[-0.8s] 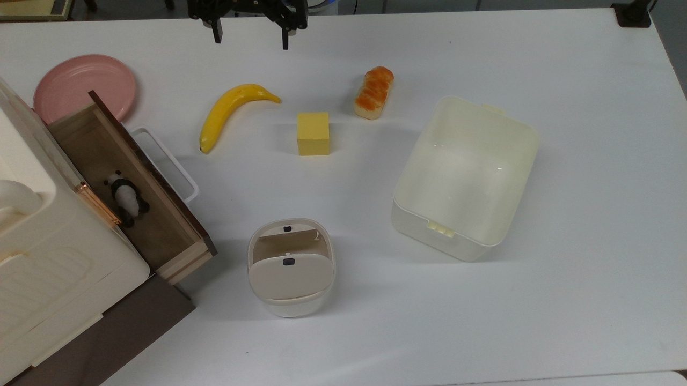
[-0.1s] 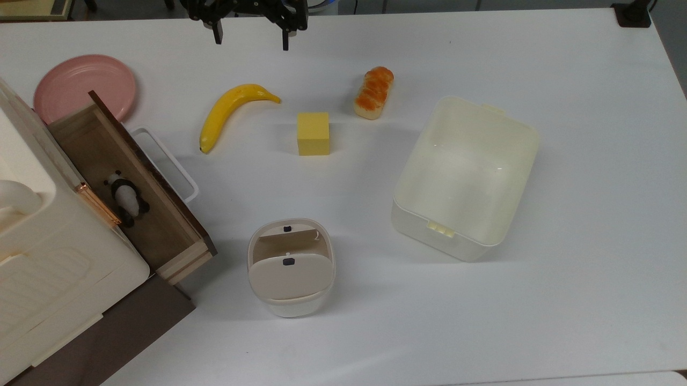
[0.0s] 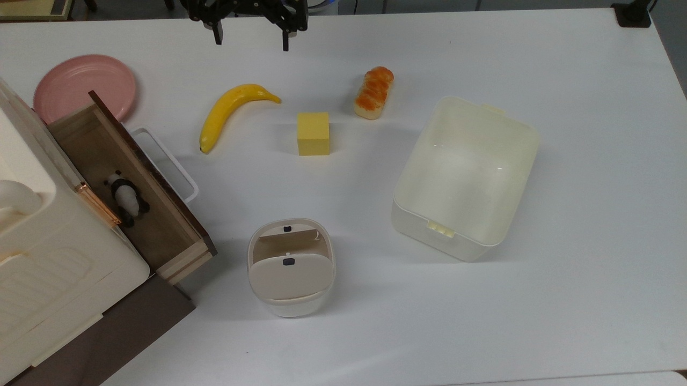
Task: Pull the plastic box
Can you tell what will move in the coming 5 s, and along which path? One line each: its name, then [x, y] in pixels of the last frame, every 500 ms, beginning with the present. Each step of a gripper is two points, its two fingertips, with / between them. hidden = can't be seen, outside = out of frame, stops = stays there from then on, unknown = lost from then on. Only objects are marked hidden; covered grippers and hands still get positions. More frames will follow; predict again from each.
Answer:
translucent white plastic box: [466, 178] [466, 178] [466, 178] [466, 178] [466, 178] [466, 178] [466, 178] [466, 178] [461, 178] [443, 172] [435, 169]
gripper: [224, 41]/[284, 47] [224, 43]/[284, 49] [224, 43]/[284, 49] [225, 43]/[285, 49] [241, 50]/[300, 47] [332, 81]/[375, 54] [402, 133]/[430, 100] [425, 166]/[446, 132] [410, 173]/[430, 138] [381, 167]/[401, 131] [386, 164]/[410, 129]

